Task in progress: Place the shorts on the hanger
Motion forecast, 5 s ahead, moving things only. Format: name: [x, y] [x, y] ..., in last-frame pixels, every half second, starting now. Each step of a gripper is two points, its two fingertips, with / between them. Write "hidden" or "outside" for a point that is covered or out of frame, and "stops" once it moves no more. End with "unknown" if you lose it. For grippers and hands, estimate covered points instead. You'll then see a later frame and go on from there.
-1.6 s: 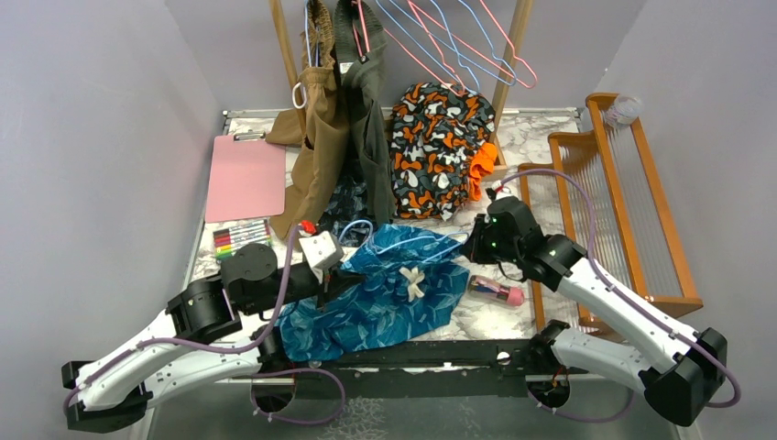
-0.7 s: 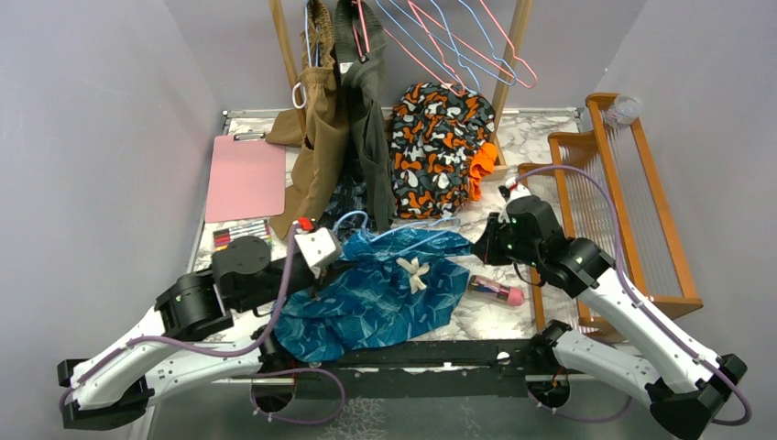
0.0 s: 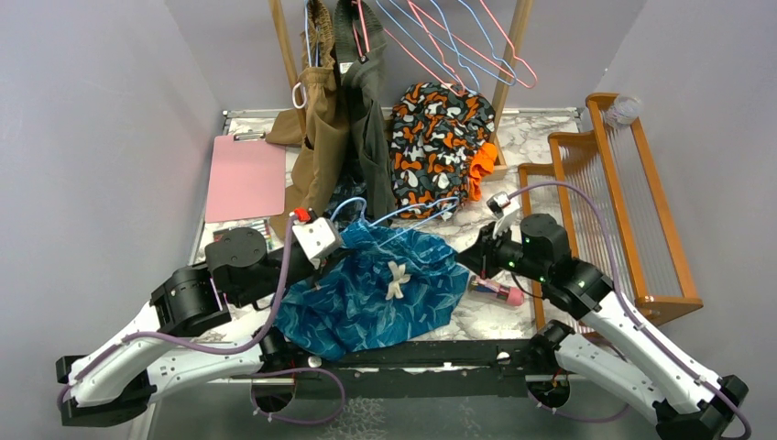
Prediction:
light blue wire hanger: [368, 239] [371, 231] [373, 223] [375, 216] [376, 210] [377, 208] [376, 211] [369, 226] [369, 240] [375, 251] [384, 250]
robot's left gripper: [354, 245]/[355, 246] [348, 229]/[348, 230] [348, 226]/[349, 227] [347, 222]/[348, 223] [353, 214]/[354, 215] [355, 212]/[356, 213] [355, 215]/[355, 216] [340, 229]/[341, 230] [345, 246]/[345, 247] [354, 256]/[354, 257] [355, 255]/[356, 256]
robot's right gripper: [457, 255]/[457, 255] [449, 253]/[452, 251] [443, 250]/[453, 240] [434, 264]/[441, 251] [424, 271]/[432, 257] [413, 267]/[422, 257] [414, 256]/[414, 256] [426, 227]/[426, 227] [436, 224]/[436, 224] [455, 215]/[455, 215] [461, 216]/[461, 216]

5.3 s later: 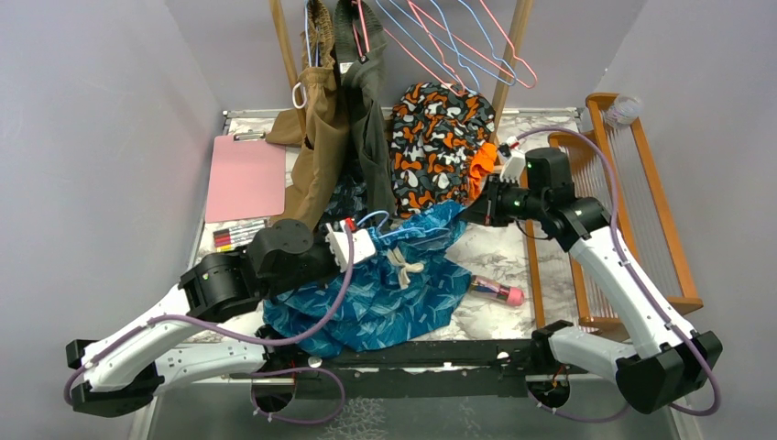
blue patterned shorts: [370, 284] [373, 281] [385, 265] [393, 247] [386, 238] [395, 256] [404, 274] [410, 284] [412, 284] [413, 282] [412, 276]
light blue wire hanger: [388, 247] [393, 249] [397, 239] [397, 217] [383, 201] [393, 222] [404, 243] [412, 257] [417, 258] [419, 256] [418, 248]
robot's left gripper: [355, 250]/[355, 251] [362, 259]/[362, 260] [371, 258]/[372, 259] [386, 229]/[387, 229] [377, 201]/[378, 202] [384, 210]/[385, 210] [395, 248]/[395, 249] [401, 275]/[401, 276] [406, 273]/[406, 273] [406, 270]/[406, 271] [402, 262]/[403, 263]
robot's right gripper: [463, 216]/[463, 216] [468, 201]/[468, 201] [461, 187]/[461, 187] [454, 172]/[454, 172] [409, 188]/[409, 188] [399, 225]/[400, 224] [442, 255]/[441, 220] [441, 262]/[441, 229] [435, 261]/[437, 226] [428, 266]/[433, 235] [431, 221]/[432, 221]

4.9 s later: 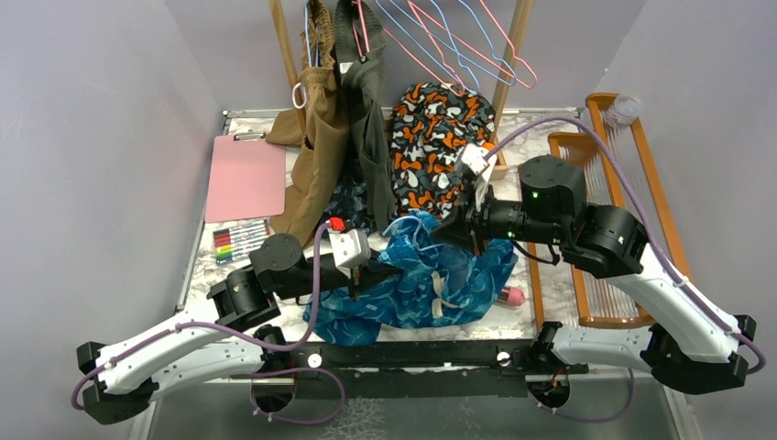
blue patterned shorts: [413, 277] [409, 269] [410, 272] [416, 275] [420, 280] [422, 284] [423, 287] [424, 289] stops
light blue wire hanger: [418, 249] [420, 241] [425, 242] [430, 247] [432, 251] [432, 252] [432, 249] [432, 247] [438, 247] [444, 249] [451, 257]
robot's left gripper: [404, 265]/[404, 266] [404, 250]/[405, 251] [412, 256]/[413, 257] [407, 259]/[408, 260] [409, 265]/[409, 265] [406, 264]/[406, 265] [381, 255]/[385, 269] [362, 253]/[368, 268] [331, 238]/[344, 263] [323, 236]/[339, 258] [376, 232]/[387, 265]
robot's right gripper: [431, 232]/[431, 232] [430, 208]/[430, 208] [414, 200]/[429, 203] [419, 216]/[434, 196] [412, 248]/[414, 214] [395, 235]/[395, 232] [399, 223]/[399, 223] [417, 218]/[417, 218] [431, 214]/[431, 214] [439, 220]/[439, 220] [451, 229]/[451, 229]

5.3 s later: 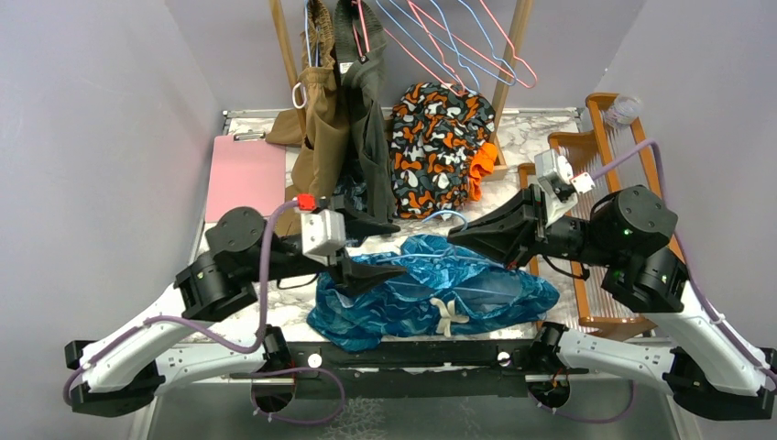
blue patterned shorts: [430, 293] [426, 292] [424, 289] [407, 278] [404, 282] [411, 294] [420, 297] [420, 263] [419, 238] [433, 270] [444, 285]
light blue wire hanger: [455, 261] [441, 254] [434, 243] [400, 241] [395, 247] [402, 257] [417, 258] [453, 224] [467, 187] [444, 205] [455, 232]
robot's left gripper: [403, 230]/[410, 267] [431, 244]/[433, 272] [429, 246]/[429, 246] [396, 232]/[396, 232] [385, 248]/[385, 249] [408, 256]/[409, 256] [418, 251]/[418, 251] [408, 204]/[416, 258] [120, 164]/[164, 259] [274, 159]/[305, 233] [357, 173]/[378, 236]
robot's right gripper: [447, 232]/[447, 232] [436, 234]/[436, 234] [439, 243]/[442, 214] [482, 221]/[495, 198] [474, 238]/[484, 209] [433, 257]/[428, 223] [420, 261]/[419, 248] [431, 224]/[431, 224] [482, 181]/[482, 181] [457, 198]/[457, 198] [442, 231]/[442, 231]

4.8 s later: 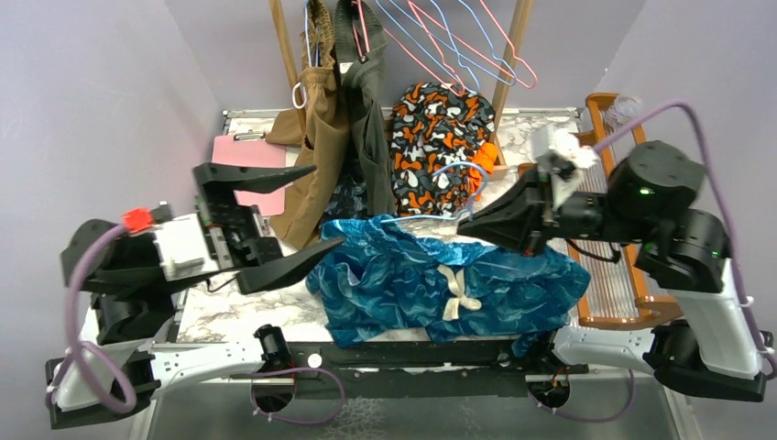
blue patterned shorts: [446, 281] [442, 295] [441, 300] [438, 306] [437, 308] [433, 306] [423, 292] [417, 286] [417, 279] [418, 272] [419, 270]
light blue wire hanger: [456, 227] [450, 242] [446, 250] [442, 258] [441, 260] [437, 249] [408, 244] [401, 238] [401, 230] [402, 223] [402, 224]
robot's left gripper: [320, 167]/[346, 233] [405, 201]/[415, 259] [400, 206]/[409, 263] [422, 224]/[427, 268] [431, 248]/[432, 258] [433, 252]/[433, 253] [401, 242]/[401, 243] [393, 243]/[393, 243] [386, 225]/[387, 226] stops
robot's right gripper: [456, 225]/[456, 225] [451, 241]/[451, 241] [446, 249]/[446, 249] [443, 256]/[443, 256] [441, 256]/[441, 256] [441, 262]/[441, 245] [489, 241]/[499, 212] [479, 233]/[490, 209] [470, 229]/[485, 212] [456, 211]/[475, 202] [466, 202]/[468, 201]

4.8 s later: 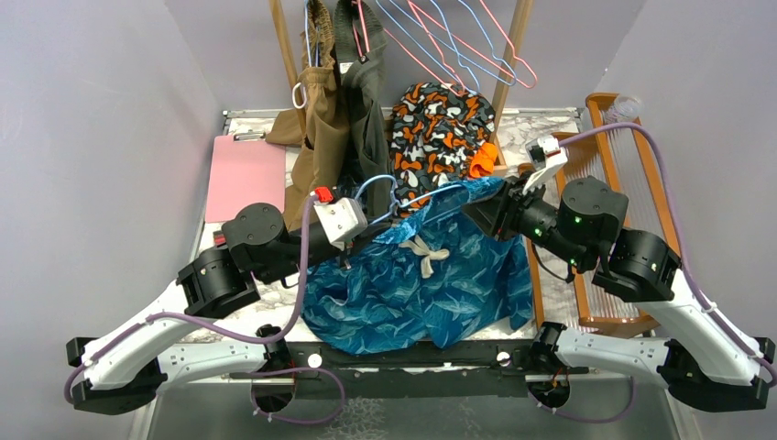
blue patterned shorts: [419, 271] [420, 270] [419, 270] [414, 286] [419, 299] [424, 301] [431, 294] [451, 276] [448, 281] [438, 295] [437, 298]
light blue wire hanger: [402, 222] [403, 225] [404, 229] [405, 245] [417, 257] [429, 256] [442, 245] [479, 234] [469, 233] [450, 236] [447, 236]
robot's left gripper: [391, 223]/[391, 223] [392, 226]/[392, 227] [396, 233]/[396, 233] [392, 246]/[392, 247] [412, 262]/[412, 262] [424, 257]/[424, 258] [409, 214]/[413, 261] [352, 186]/[367, 234] [363, 169]/[379, 229] [431, 210]/[433, 259] [437, 229]/[437, 229]
robot's right gripper: [464, 203]/[469, 201] [471, 195]/[471, 195] [449, 195]/[458, 191] [467, 216]/[479, 190] [441, 260]/[439, 226] [429, 261]/[428, 242] [439, 240]/[439, 240] [483, 224]/[483, 223] [464, 224]/[464, 224] [443, 230]/[443, 230] [443, 232]/[443, 231]

